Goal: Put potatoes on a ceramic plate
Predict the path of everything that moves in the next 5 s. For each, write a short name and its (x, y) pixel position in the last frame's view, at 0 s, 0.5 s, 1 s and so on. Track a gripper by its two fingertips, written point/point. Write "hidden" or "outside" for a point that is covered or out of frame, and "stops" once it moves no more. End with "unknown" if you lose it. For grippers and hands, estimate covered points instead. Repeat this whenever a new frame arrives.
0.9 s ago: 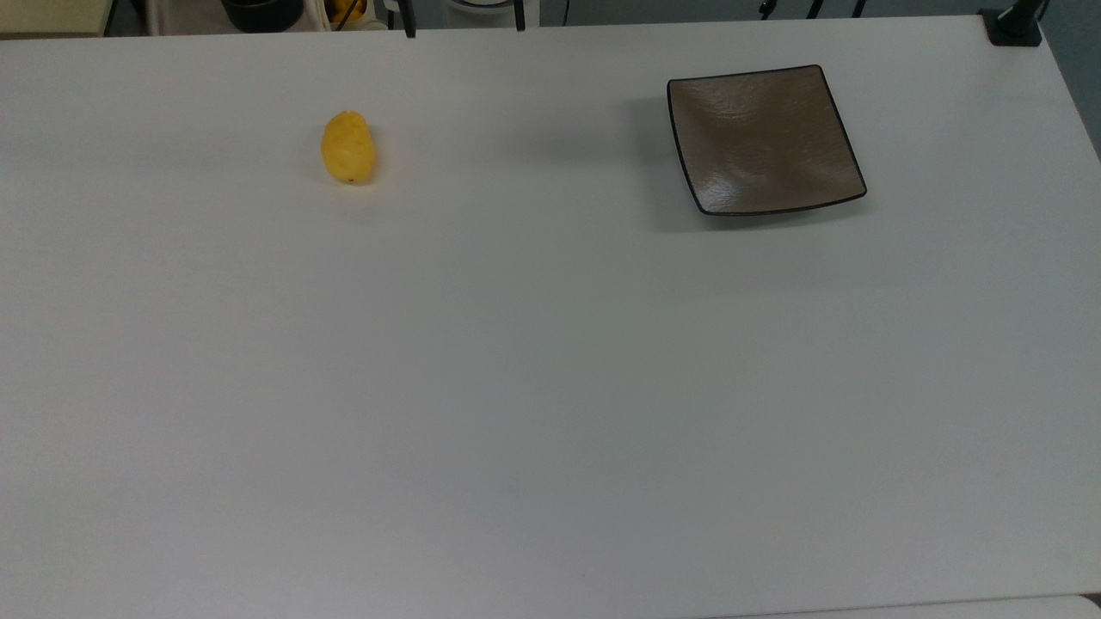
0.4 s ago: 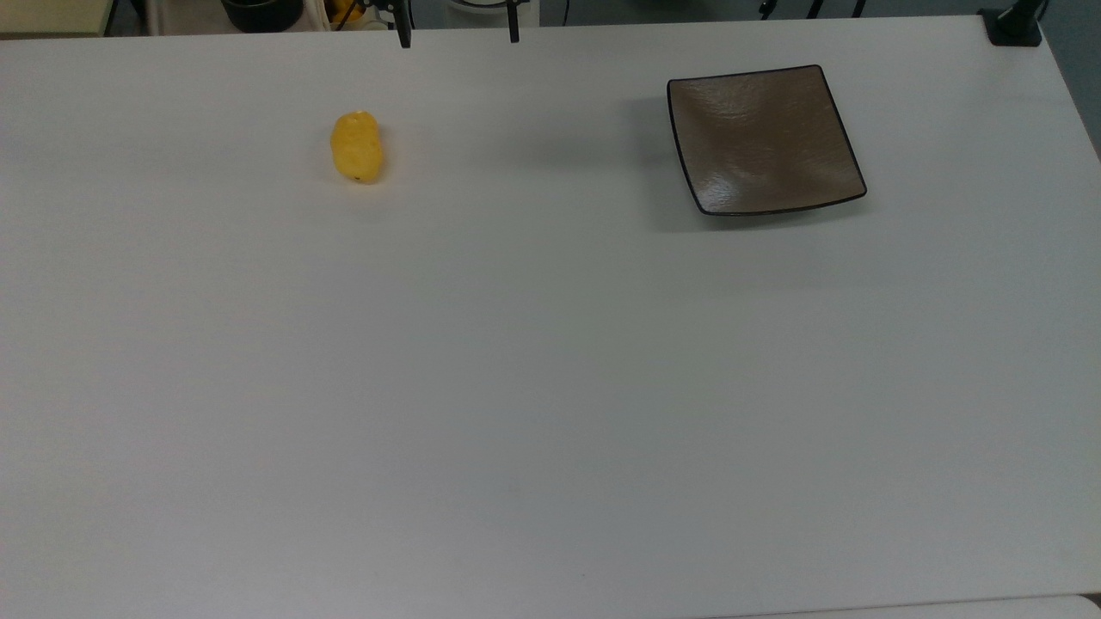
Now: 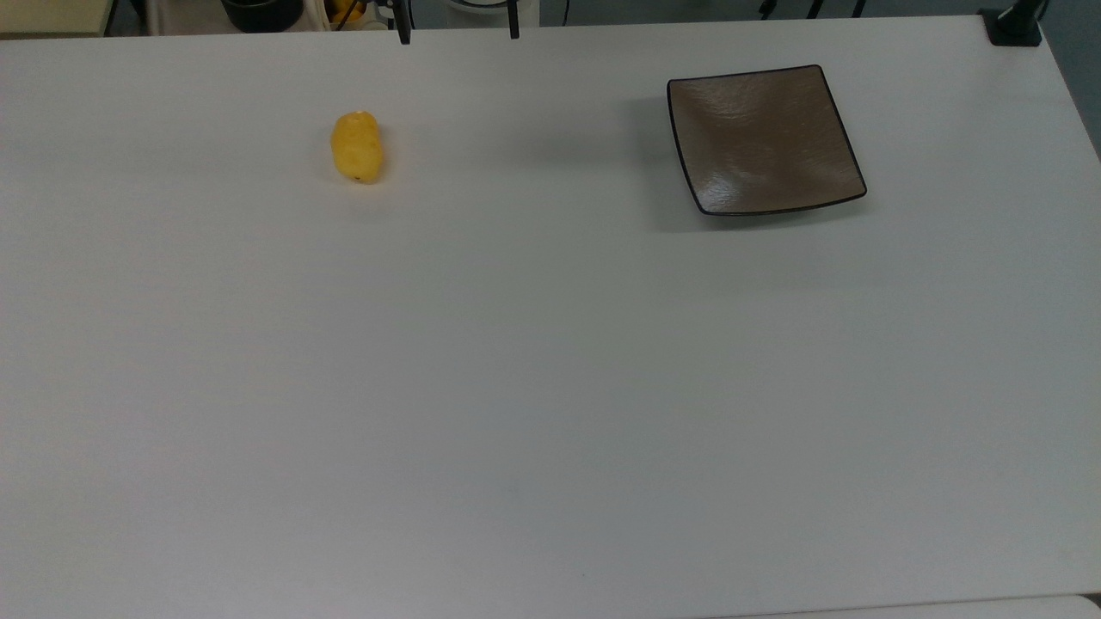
yellow potato: (358, 148) (358, 148) (358, 148) (358, 148) (358, 148) (358, 148) (355, 148) (346, 134) (381, 67) (519, 13) (680, 0)
gripper: (410, 42)/(509, 36) (416, 20)/(515, 14) outside (303, 23)/(388, 24) (306, 81)/(383, 84) (314, 133)/(385, 136) (319, 158)/(388, 159) (328, 160)/(372, 161) (345, 94)/(398, 91) (483, 30)/(541, 19) (666, 3)/outside

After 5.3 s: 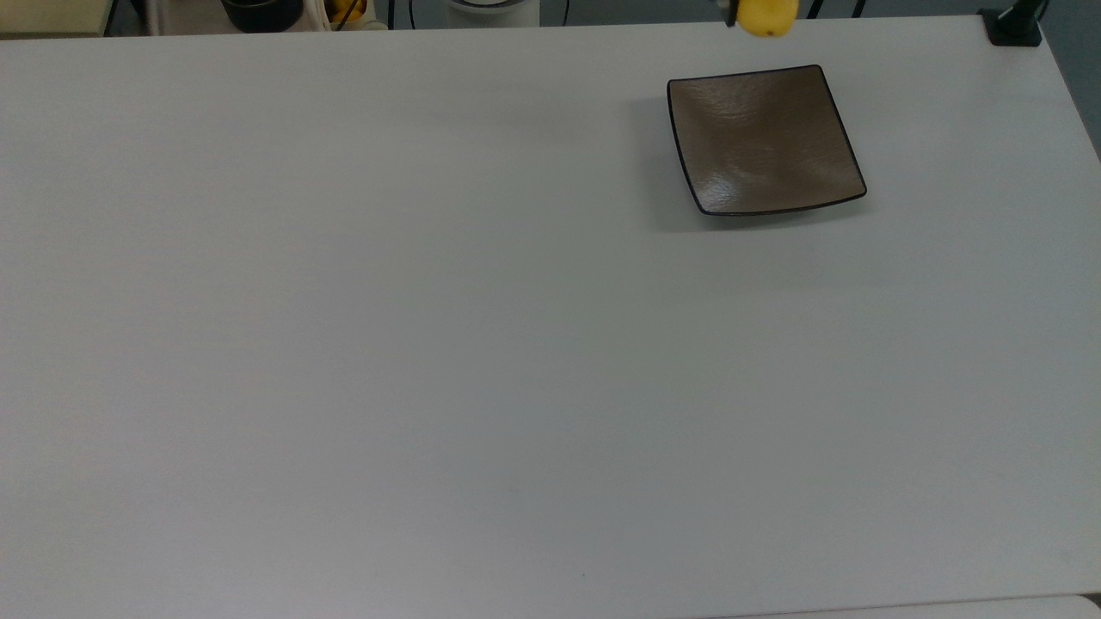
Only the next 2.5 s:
yellow potato: (769, 0) (781, 84) (770, 130) (763, 142) stops
gripper: (731, 20)/(785, 8) (759, 105)/(805, 94) (745, 152)/(787, 141) (735, 158)/(801, 143) (738, 135)/(809, 122) (633, 17)/(726, 20)

